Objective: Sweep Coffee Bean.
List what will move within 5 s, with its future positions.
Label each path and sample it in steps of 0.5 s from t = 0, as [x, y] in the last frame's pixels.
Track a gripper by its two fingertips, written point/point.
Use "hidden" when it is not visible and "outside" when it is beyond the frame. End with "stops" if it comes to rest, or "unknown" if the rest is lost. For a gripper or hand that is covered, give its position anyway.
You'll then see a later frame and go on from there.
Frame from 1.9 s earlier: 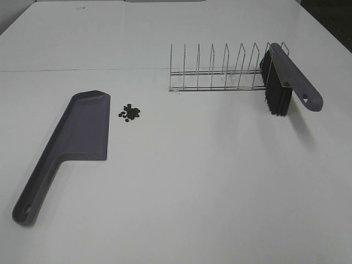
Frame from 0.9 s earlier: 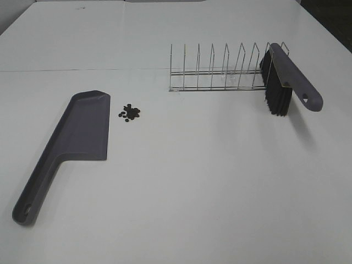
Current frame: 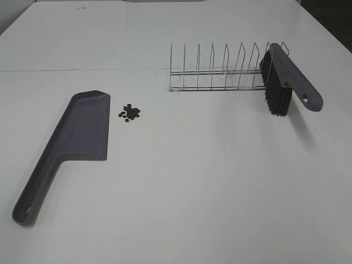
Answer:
left gripper: outside outside outside outside outside outside outside outside [21, 160]/[0, 155] [39, 176]/[7, 174] [57, 193]/[14, 192]

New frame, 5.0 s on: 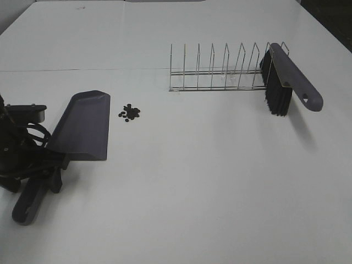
grey dustpan: [69, 145] [68, 145] [65, 141] [63, 123] [63, 121] [63, 121] [63, 123] [63, 125] [63, 128] [64, 130] [64, 130]
grey brush with black bristles: [287, 81] [287, 81] [287, 81] [287, 81] [287, 81] [287, 81] [287, 81] [287, 81] [287, 81] [293, 79] [299, 61]
left gripper: [57, 193]/[14, 192] [50, 191]/[21, 190] [45, 184]/[24, 183] [41, 169]/[19, 167] [40, 166]/[18, 164] [40, 166]/[18, 164] [40, 167]/[18, 164] stops
right gripper: outside outside outside outside outside outside [309, 27]/[344, 22] [283, 42]/[321, 36] [266, 58]/[296, 53] [277, 69]/[294, 64] [285, 56]/[298, 50]

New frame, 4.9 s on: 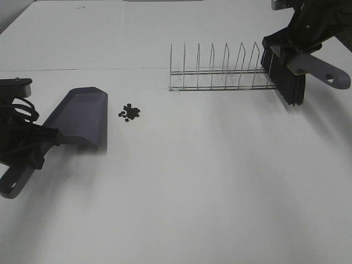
grey dustpan: [64, 130] [64, 131] [63, 139] [66, 145] [69, 149] stops
grey brush with black bristles: [298, 68] [304, 22] [272, 51] [239, 89] [201, 115] [147, 126] [128, 111] [175, 63] [266, 21] [314, 68] [308, 92]
dark coffee beans: [130, 113] [130, 113] [130, 113] [130, 113] [130, 113] [103, 126] [72, 143] [68, 147] stops
left gripper: [39, 169]/[17, 166] [39, 170]/[17, 166] [39, 182]/[18, 179] [44, 191]/[23, 188] [47, 196]/[26, 193] stops
right gripper: [283, 64]/[296, 58] [293, 14]/[305, 8] [254, 46]/[265, 37] [220, 82]/[233, 75] [181, 109]/[196, 103] [128, 120]/[143, 113] [109, 105]/[124, 98] [154, 56]/[169, 50] [244, 11]/[260, 5] [303, 63]/[318, 57] [294, 88]/[308, 82]

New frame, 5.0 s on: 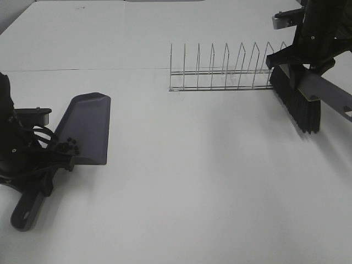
grey dustpan: [69, 149] [69, 149] [69, 149] [69, 149] [75, 139] [93, 129] [119, 131] [119, 135] stops
grey brush with black bristles: [308, 92] [302, 83] [296, 75] [291, 79] stops
dark coffee beans: [68, 147] [68, 147] [68, 147] [68, 147] [72, 138] [89, 129] [116, 131] [115, 135] stops
left gripper: [47, 196]/[26, 193] [48, 196]/[27, 193] [48, 196]/[27, 193] [48, 196]/[27, 193] [56, 186]/[35, 184] [75, 175]/[55, 173] [101, 175]/[81, 173] outside outside outside outside
right gripper: [294, 88]/[308, 82] [289, 78]/[304, 73] [284, 68]/[300, 64] [278, 69]/[305, 65] [280, 54]/[314, 51] [292, 34]/[328, 32] [317, 37]/[349, 34] outside outside outside outside

